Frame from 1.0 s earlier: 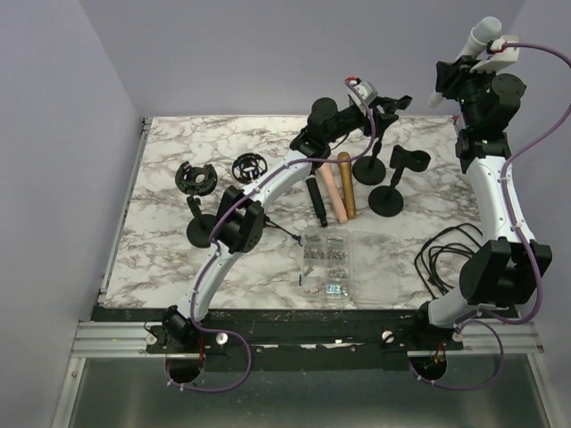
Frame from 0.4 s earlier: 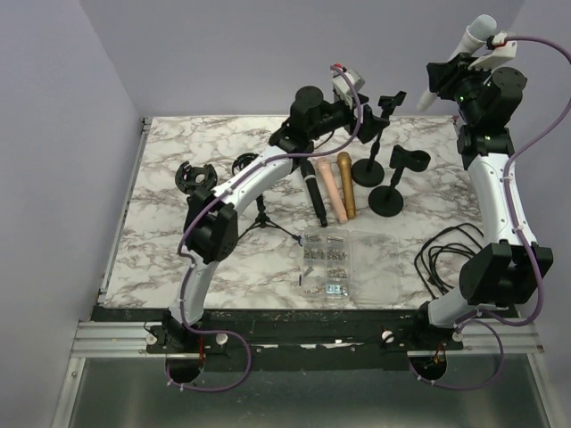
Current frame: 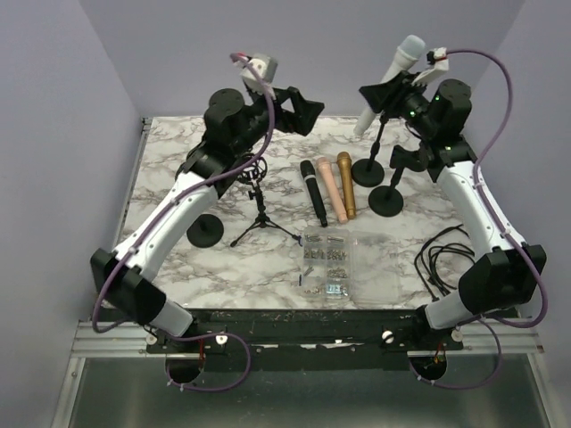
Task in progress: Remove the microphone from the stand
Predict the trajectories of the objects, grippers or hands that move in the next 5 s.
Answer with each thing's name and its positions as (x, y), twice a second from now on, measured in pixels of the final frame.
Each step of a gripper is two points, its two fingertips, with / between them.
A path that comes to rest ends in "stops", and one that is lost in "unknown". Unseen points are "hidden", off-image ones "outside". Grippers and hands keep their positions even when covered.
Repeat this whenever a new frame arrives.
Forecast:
white microphone: (389, 85) (322, 127) (293, 172) (292, 181) (293, 189) (289, 193) stops
robot's left gripper: (292, 93)/(323, 103) (215, 124)/(253, 136) (195, 139)/(236, 148) (184, 137)/(227, 145) (186, 137)/(228, 145) (186, 137)/(229, 145) (187, 137)/(230, 146) (189, 138)/(232, 147) (192, 138)/(234, 147) (192, 138)/(235, 147) (196, 139)/(238, 148)
robot's right gripper: (363, 88)/(372, 89) (297, 138)/(306, 137) (285, 182)/(294, 180) (285, 191)/(295, 189) (285, 196)/(299, 193) (284, 193)/(302, 190) (289, 125)/(315, 121) (368, 83)/(390, 84) (388, 83)/(395, 84) (383, 107)/(389, 108) (377, 122)/(383, 123)

